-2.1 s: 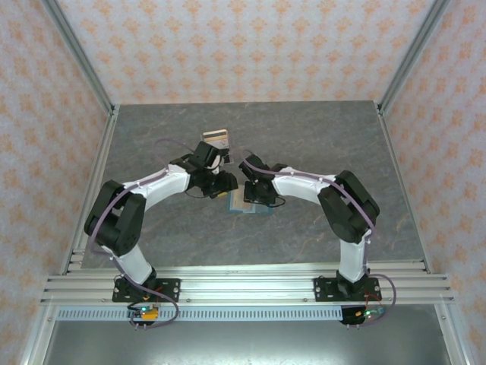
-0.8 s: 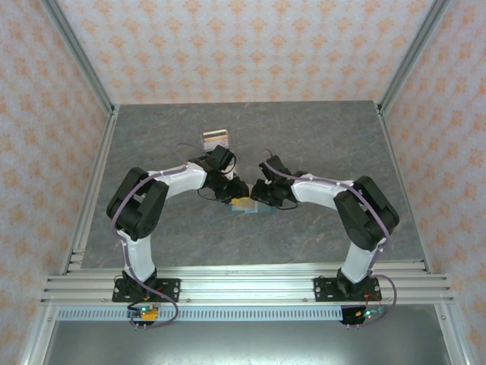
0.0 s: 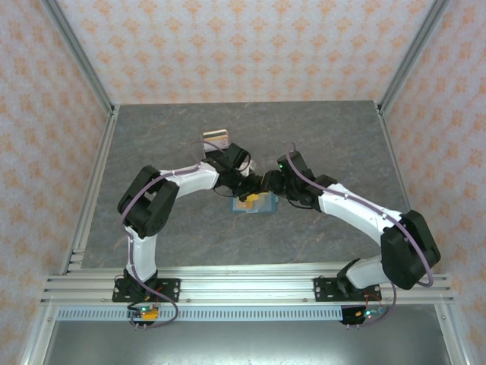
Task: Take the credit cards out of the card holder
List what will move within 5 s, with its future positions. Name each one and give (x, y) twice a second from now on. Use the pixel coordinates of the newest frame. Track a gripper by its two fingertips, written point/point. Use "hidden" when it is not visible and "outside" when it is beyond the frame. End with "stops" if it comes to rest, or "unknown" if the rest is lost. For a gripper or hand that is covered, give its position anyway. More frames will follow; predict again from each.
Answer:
robot's left gripper: (258, 197)/(268, 193) (253, 194)/(263, 189) (235, 186)/(240, 183) (237, 193)/(241, 191) stops
robot's right gripper: (267, 181)/(279, 185) (266, 181)/(277, 186) (253, 190)/(259, 193) (251, 191)/(255, 192) (251, 193)/(255, 195) (249, 192)/(253, 194) (251, 193)/(252, 194) (255, 191)/(255, 191) (256, 192)/(256, 192) stops

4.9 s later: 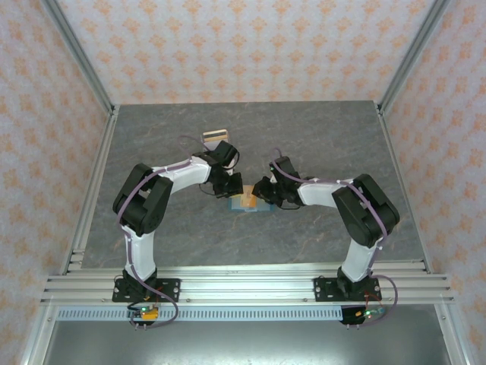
first orange credit card: (248, 196) (251, 196) (257, 188) (260, 171) (257, 157) (259, 155) (255, 154) (242, 148) (219, 130) stops
robot's left gripper: (239, 195)/(240, 195) (238, 195)/(240, 195) (236, 191)/(246, 187) (241, 171)/(253, 160) (251, 159)/(256, 151) (253, 156)/(255, 152) (254, 155)/(254, 155) (235, 149)/(235, 149) (215, 128)/(215, 128) stops
robot's right gripper: (254, 193)/(258, 195) (254, 194)/(255, 194) (264, 188)/(265, 188) (266, 166)/(266, 166) (265, 154)/(265, 154) (266, 153)/(266, 153) (266, 153)/(266, 153) (268, 156)/(280, 170) (269, 159)/(286, 174) (266, 156)/(283, 170) (265, 155)/(282, 169)

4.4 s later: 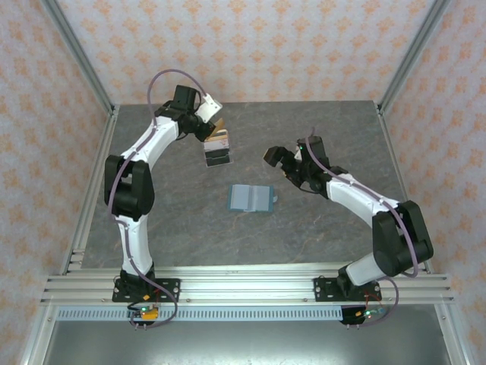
robot's left gripper: (212, 128)/(212, 128) (212, 129)/(212, 129) (212, 132)/(212, 132) (212, 131)/(212, 131) (210, 126)/(212, 134) (201, 116)/(211, 123) (195, 158)/(209, 157) (204, 178)/(218, 173) (228, 191)/(238, 187) (233, 197)/(240, 194) (232, 197)/(241, 194)
robot's right gripper: (267, 157)/(284, 171) (265, 155)/(282, 169) (265, 155)/(282, 170) (265, 156)/(282, 170) (264, 156)/(281, 170) (256, 165)/(275, 175) (241, 193)/(257, 195) (250, 199)/(259, 200) stops

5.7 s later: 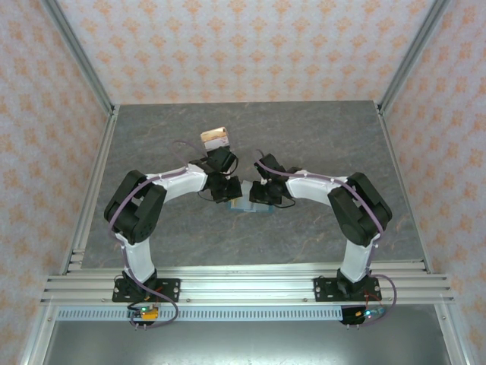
black credit card: hidden hidden hidden hidden (253, 197) (258, 197) (259, 198) (257, 197) (255, 195) (244, 191) (222, 178)
robot's left gripper: (237, 197)/(239, 197) (240, 194)/(240, 194) (247, 194)/(254, 192) (253, 191)/(262, 187) (257, 192)/(266, 187) (254, 187)/(261, 183) (250, 193)/(256, 190) (251, 197)/(257, 194) (255, 196)/(255, 196) (241, 190)/(241, 190) (218, 174)/(218, 174)
robot's right gripper: (254, 199)/(259, 199) (254, 196)/(263, 198) (262, 190)/(272, 193) (268, 183)/(277, 187) (271, 182)/(279, 186) (269, 185)/(276, 188) (267, 197)/(272, 199) (265, 200)/(270, 202) (265, 200)/(269, 202) (264, 200)/(269, 201) (260, 188)/(274, 192)

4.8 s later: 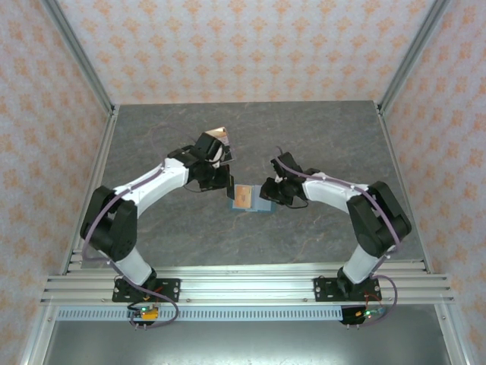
black credit card: (230, 187) (209, 165) (214, 148) (214, 140) (216, 141) (219, 149) stops
robot's left gripper: (227, 184)/(227, 184) (206, 163)/(206, 163) (216, 135)/(216, 135) (213, 140)/(213, 140) (214, 140)/(214, 140) (217, 145)/(217, 145) (217, 146)/(218, 147) (214, 134)/(221, 140) (191, 146)/(208, 147) (210, 176)/(230, 174) (224, 185)/(239, 182)
robot's right gripper: (263, 195)/(270, 198) (262, 179)/(284, 187) (265, 179)/(288, 187) (266, 180)/(289, 188) (266, 180)/(290, 188) (267, 180)/(291, 188) (267, 180)/(291, 188) (267, 181)/(289, 188) (256, 187)/(268, 191) (250, 194)/(257, 197) (250, 195)/(254, 196)

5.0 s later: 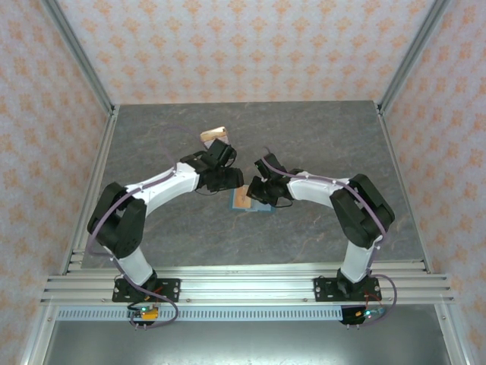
second orange credit card: (242, 196) (242, 196) (242, 196) (242, 196) (243, 196) (244, 196) (246, 195) (245, 195) (250, 192) (257, 176) (257, 157)
robot's left gripper: (224, 184)/(239, 182) (232, 189)/(238, 188) (233, 193)/(234, 193) (233, 194)/(233, 194) (233, 194)/(233, 194) (233, 194)/(233, 194) (232, 194)/(233, 194) (233, 193)/(233, 193) (231, 194)/(234, 193) (224, 170)/(240, 165) (239, 165)/(251, 153)
robot's right gripper: (250, 195)/(254, 196) (250, 194)/(254, 196) (250, 194)/(253, 196) (250, 194)/(253, 196) (249, 194)/(252, 196) (251, 195)/(251, 195) (252, 194)/(255, 195) (250, 194)/(254, 197) (259, 194)/(259, 194) (263, 175)/(263, 176) (264, 153)/(264, 153)

